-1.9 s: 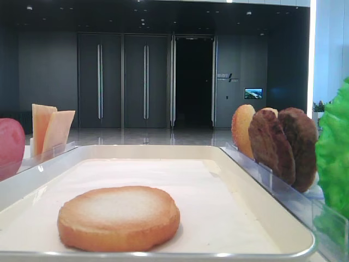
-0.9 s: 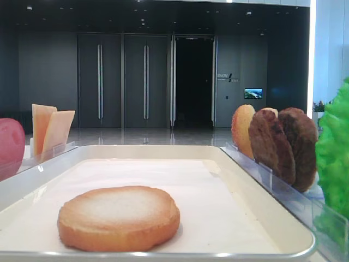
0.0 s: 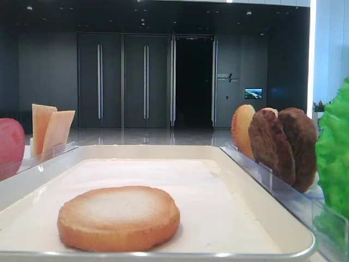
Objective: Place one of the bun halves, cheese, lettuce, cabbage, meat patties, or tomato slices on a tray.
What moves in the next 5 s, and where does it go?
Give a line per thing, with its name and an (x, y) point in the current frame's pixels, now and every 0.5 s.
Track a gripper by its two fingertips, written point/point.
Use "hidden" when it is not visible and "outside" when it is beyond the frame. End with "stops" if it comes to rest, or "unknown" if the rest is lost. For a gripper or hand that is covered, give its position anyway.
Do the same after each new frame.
green lettuce leaf: (342, 154) (342, 154) (342, 154) (342, 154) (342, 154) (342, 154) (342, 154) (342, 154) (344, 153) (333, 100) (188, 67)

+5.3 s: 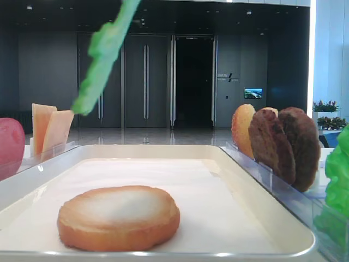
green lettuce leaf: (106, 48) (67, 98) (71, 140) (83, 151) (88, 154) (97, 165) (113, 186) (119, 195) (121, 200) (122, 204) (122, 204)
robot's right gripper: outside (88, 48)/(95, 56) (94, 96)/(100, 102) (105, 100)/(110, 106) (108, 104)/(114, 110) (121, 117)/(126, 122) (119, 117)/(155, 146) (162, 70)/(204, 102) (314, 44)/outside outside outside

